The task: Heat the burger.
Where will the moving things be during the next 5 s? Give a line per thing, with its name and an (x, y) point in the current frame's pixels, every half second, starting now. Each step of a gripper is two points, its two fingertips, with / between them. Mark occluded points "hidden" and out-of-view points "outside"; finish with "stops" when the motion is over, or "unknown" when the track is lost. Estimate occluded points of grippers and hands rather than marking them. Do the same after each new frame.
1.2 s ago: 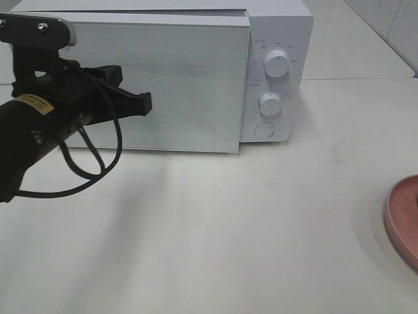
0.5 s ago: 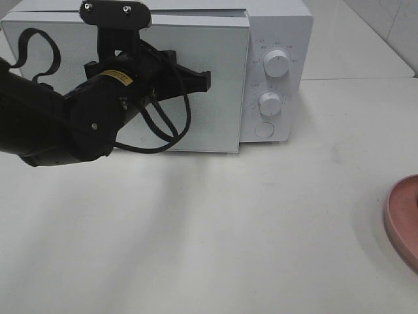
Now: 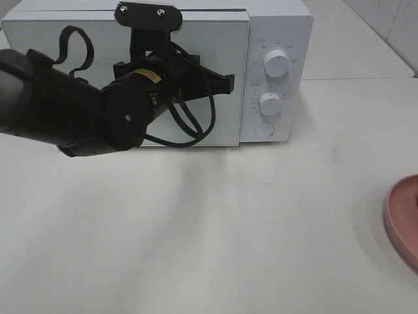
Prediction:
black robot gripper: (233, 83)/(199, 63) (242, 84)/(208, 65) (196, 113)/(188, 95) (138, 149)/(163, 133) (80, 185)/(138, 171) outside outside outside outside outside outside

